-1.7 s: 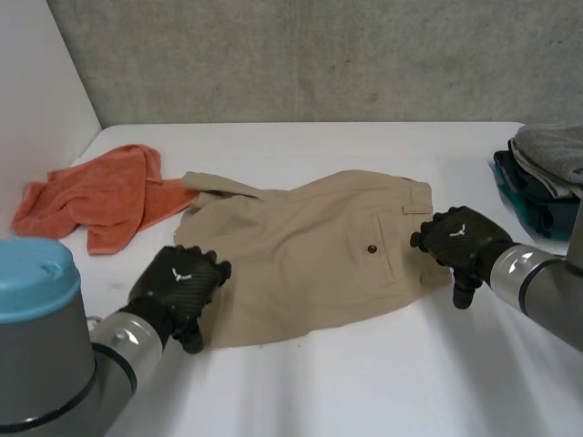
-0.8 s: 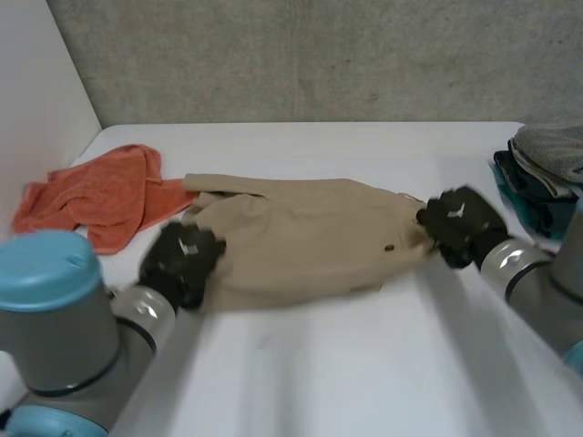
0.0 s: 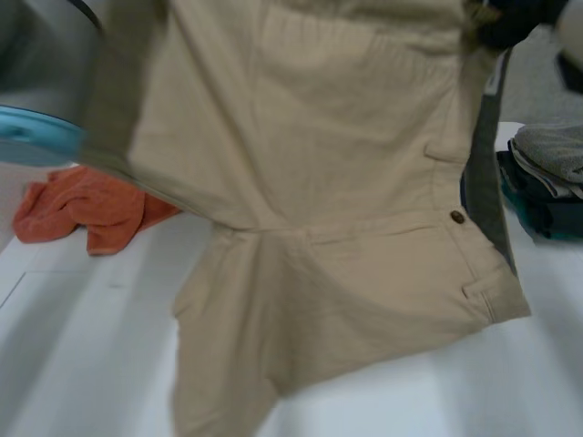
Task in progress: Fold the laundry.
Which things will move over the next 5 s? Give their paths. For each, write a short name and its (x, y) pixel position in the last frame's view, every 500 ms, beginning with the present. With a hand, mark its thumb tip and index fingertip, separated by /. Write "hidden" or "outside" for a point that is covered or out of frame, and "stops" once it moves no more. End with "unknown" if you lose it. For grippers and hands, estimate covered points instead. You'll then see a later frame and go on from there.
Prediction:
khaki shorts: (305, 182) (318, 230) (323, 249) (322, 250) (330, 253) (343, 256) (351, 305) (356, 259) (358, 234) (373, 242) (378, 251)
left robot hand: outside (222, 180)/(239, 95) (229, 302)/(253, 219) (238, 371)/(265, 303) (240, 367)/(268, 304) (238, 373)/(270, 305) (228, 435)/(253, 391) (251, 272)/(267, 229) (261, 190)/(273, 135) (255, 223)/(270, 143) (242, 233)/(256, 147)
right robot hand: (483, 38)/(474, 5) (457, 158)/(426, 100) (460, 251)/(422, 198) (464, 269)/(437, 237) (469, 270)/(448, 243) (485, 284)/(462, 254) (521, 358)/(473, 319) (481, 255)/(456, 222) (463, 223)/(447, 178) (497, 254)/(476, 200) (447, 258)/(413, 214)

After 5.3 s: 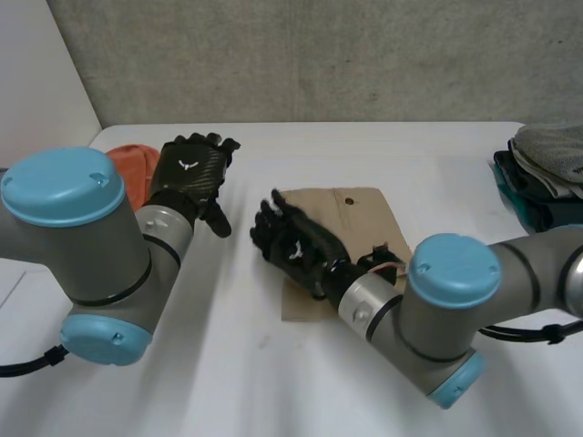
khaki shorts: (343, 255) (343, 255) (341, 260) (341, 260) (335, 256) (327, 251) (332, 241) (371, 158) (463, 113) (560, 146) (551, 147)
left robot hand: (225, 232)/(236, 145) (325, 223)/(347, 144) (300, 264)/(315, 195) (312, 248)/(357, 164) (337, 257)/(406, 164) (337, 252)/(404, 158) (338, 250)/(405, 156) (344, 215)/(412, 109) (357, 199)/(427, 83) (368, 219)/(439, 104) (379, 218)/(456, 96)
right robot hand: (315, 293)/(254, 234) (388, 237)/(366, 163) (396, 253)/(367, 190) (396, 270)/(365, 199) (371, 310)/(340, 237) (370, 287)/(337, 216) (373, 260)/(350, 201) (402, 142)/(398, 102) outside outside outside

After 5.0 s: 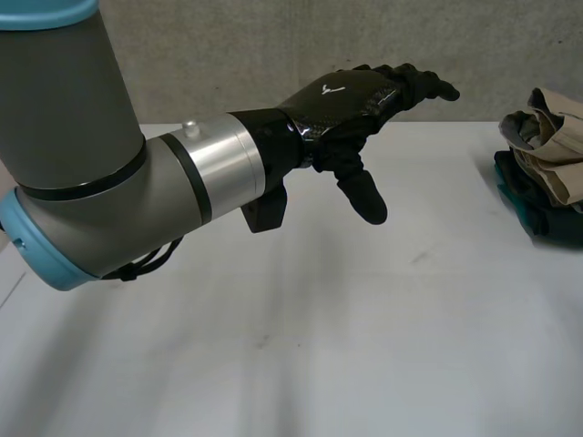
orange towel: hidden (109, 198) (111, 198) (208, 185) (312, 226) (353, 275) (353, 275) (354, 271) (332, 232) (275, 188) (239, 267)
left robot hand: (379, 218)/(456, 96) (186, 103)/(189, 0) (130, 192)/(142, 141) (197, 144)/(203, 116) (267, 183)/(281, 134) (268, 254)/(298, 191) (251, 253)/(289, 206) (279, 242)/(313, 202) (254, 180)/(280, 141) (181, 117)/(199, 76) (168, 120)/(183, 77)
right robot hand: outside (560, 106)/(551, 0) (468, 263)/(432, 180) (464, 290)/(426, 208) (475, 280)/(443, 196) (449, 295)/(413, 209) (414, 334)/(367, 251) (428, 339)/(395, 263) (392, 251)/(372, 188) (337, 152)/(312, 93) (409, 293)/(393, 215)

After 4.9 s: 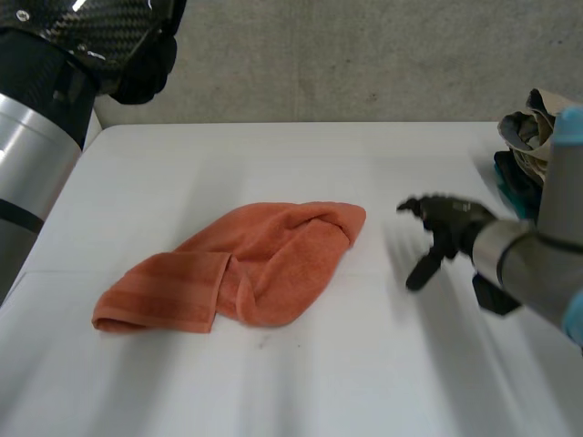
orange towel: (239, 267) (239, 267) (241, 253) (246, 218) (337, 218) (287, 267) (287, 265) (279, 257) (311, 224) (315, 113) (314, 179)
left robot hand: (160, 80)/(172, 47) (197, 280)/(228, 196) (205, 255)/(214, 217) (214, 170)/(220, 127) (206, 158)/(210, 102) (202, 193)/(206, 151) (201, 187)/(204, 146) (173, 166)/(172, 123) (124, 139)/(124, 95) outside (169, 229)/(187, 193)
right robot hand: (412, 286)/(399, 208) (396, 320)/(368, 240) (383, 323)/(359, 244) (348, 260)/(342, 191) (428, 88)/(419, 56) (353, 202)/(330, 132) (377, 209)/(327, 173) (367, 160)/(341, 137) (525, 123)/(500, 93) outside (475, 232)/(456, 198)

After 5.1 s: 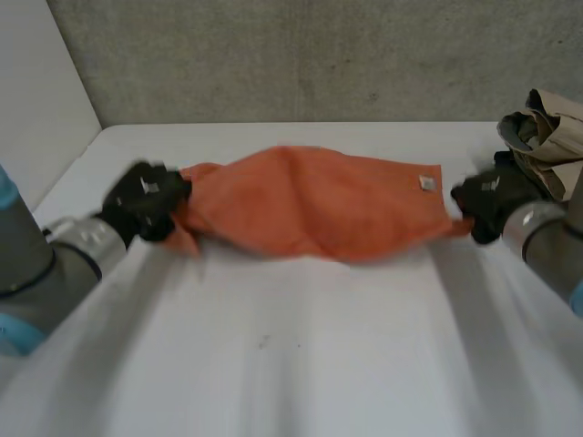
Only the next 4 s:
orange towel: (314, 202) (312, 223) (313, 238) (314, 254) (311, 220) (304, 211) (295, 226) (299, 244) (312, 291)
left robot hand: (169, 229)/(187, 193) (185, 300)/(208, 257) (150, 298)/(175, 251) (115, 296)/(142, 244) (114, 216)/(138, 174) (123, 203)/(141, 166) (134, 248)/(144, 210) (100, 300)/(125, 259) (77, 378)/(118, 332)
right robot hand: (475, 232)/(456, 198) (467, 285)/(454, 255) (506, 278)/(486, 245) (545, 270)/(517, 234) (545, 184)/(526, 148) (520, 181)/(506, 147) (484, 246)/(473, 216) (509, 282)/(493, 252) (567, 326)/(535, 294)

